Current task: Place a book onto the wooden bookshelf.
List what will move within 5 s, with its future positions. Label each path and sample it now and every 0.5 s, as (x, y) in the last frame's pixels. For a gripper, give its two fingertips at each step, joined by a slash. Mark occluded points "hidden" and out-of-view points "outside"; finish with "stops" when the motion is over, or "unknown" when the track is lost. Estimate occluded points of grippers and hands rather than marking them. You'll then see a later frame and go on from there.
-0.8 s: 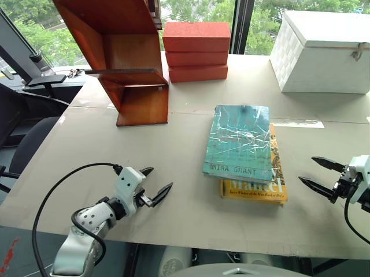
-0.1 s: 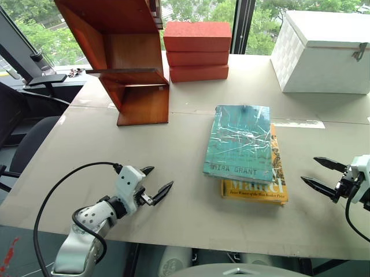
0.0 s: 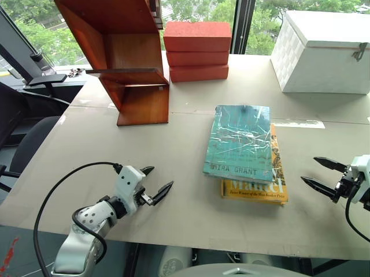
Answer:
teal book: (240, 143) (245, 141) (250, 140) (255, 141) (261, 140) (259, 102) (257, 64) (227, 52) (159, 56) (131, 61) (138, 61)
yellow book: (253, 160) (253, 161) (254, 161) (257, 162) (262, 162) stops
left gripper: (154, 167)/(173, 181) (187, 157)/(196, 166) (221, 146)/(219, 151) (231, 146)/(227, 149) (235, 144)/(232, 147) (228, 116)/(228, 119) (222, 88)/(224, 91) (189, 69)/(192, 74) (133, 60)/(135, 69) (104, 57)/(108, 70) (98, 53)/(109, 73)
right gripper: (313, 158)/(301, 177) (314, 152)/(302, 174) (315, 147)/(304, 172) (320, 142)/(307, 169) (320, 138)/(307, 166) (323, 126)/(309, 152) (326, 114)/(312, 139) (321, 95)/(310, 118) (309, 78)/(304, 96) (303, 71)/(300, 87) (305, 71)/(301, 88)

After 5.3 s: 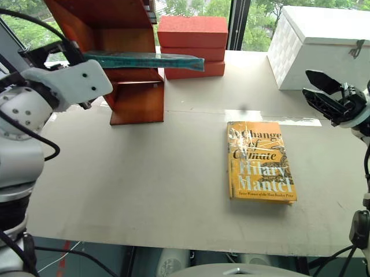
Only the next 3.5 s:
teal book: (143, 61) (143, 61) (143, 61) (137, 60) (130, 60) stops
left gripper: (94, 51)/(110, 75) (111, 44)/(141, 77) (206, 104)/(210, 104) (204, 79)/(207, 80) (197, 56)/(200, 57) (195, 53)/(197, 53) (196, 74)/(203, 76) (186, 114)/(204, 125)
right gripper: (306, 70)/(302, 89) (308, 75)/(304, 93) (313, 76)/(308, 95) (316, 73)/(310, 92) (318, 71)/(312, 90) (318, 70)/(312, 89) (316, 80)/(309, 99) (310, 101)/(302, 119)

